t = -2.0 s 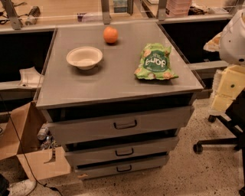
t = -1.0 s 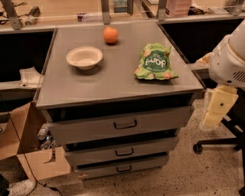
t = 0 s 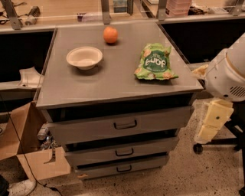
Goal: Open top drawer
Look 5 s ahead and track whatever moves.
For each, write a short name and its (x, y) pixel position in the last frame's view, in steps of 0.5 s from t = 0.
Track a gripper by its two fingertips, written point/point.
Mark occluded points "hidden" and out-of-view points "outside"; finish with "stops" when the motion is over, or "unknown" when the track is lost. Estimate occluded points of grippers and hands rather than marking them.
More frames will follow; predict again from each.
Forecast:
robot gripper with yellow fingers: (191, 73)/(198, 141) (187, 82)/(195, 149) (180, 90)/(191, 153) (168, 101)/(180, 164) (154, 111)/(168, 175) (147, 112)/(160, 174) (142, 115)/(151, 173) (137, 124)/(145, 180) (136, 127)/(143, 182) (132, 118)/(135, 168) (127, 118)/(130, 164)

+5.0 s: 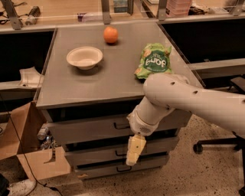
grey top drawer: (120, 120) (120, 120) (120, 119) (120, 121) (121, 126) (121, 126) (121, 126) (122, 129) (122, 130) (122, 132) (122, 134)
robot gripper with yellow fingers: (127, 118)/(130, 164) (124, 122)/(126, 165) (122, 123)/(124, 165) (126, 124)/(127, 171) (131, 128)/(131, 175) (130, 129)/(131, 176) (129, 130)/(130, 181) (131, 134)/(133, 187) (131, 136)/(134, 188) (133, 139)/(136, 191) (134, 143)/(139, 194)

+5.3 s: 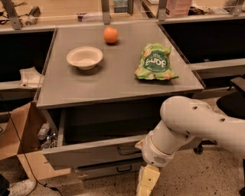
grey top drawer: (122, 136) (122, 136) (122, 136) (122, 136) (122, 136) (122, 136) (123, 137) (123, 139) (123, 141) (124, 142) (124, 144)
robot gripper with yellow fingers: (135, 145)/(140, 194) (137, 145)/(142, 194) (140, 145)/(145, 194) (138, 146)/(143, 194) (130, 148)/(136, 194) (125, 149)/(131, 194) (126, 150)/(132, 194) (127, 154)/(134, 194) (130, 158)/(137, 194) (132, 159)/(139, 194) (135, 162)/(143, 194)

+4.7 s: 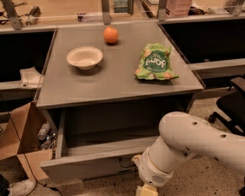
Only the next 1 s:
grey top drawer: (124, 142) (124, 146) (125, 151)
robot gripper with yellow fingers: (132, 159)/(139, 194) (137, 167)/(146, 194) (143, 181)/(155, 194)

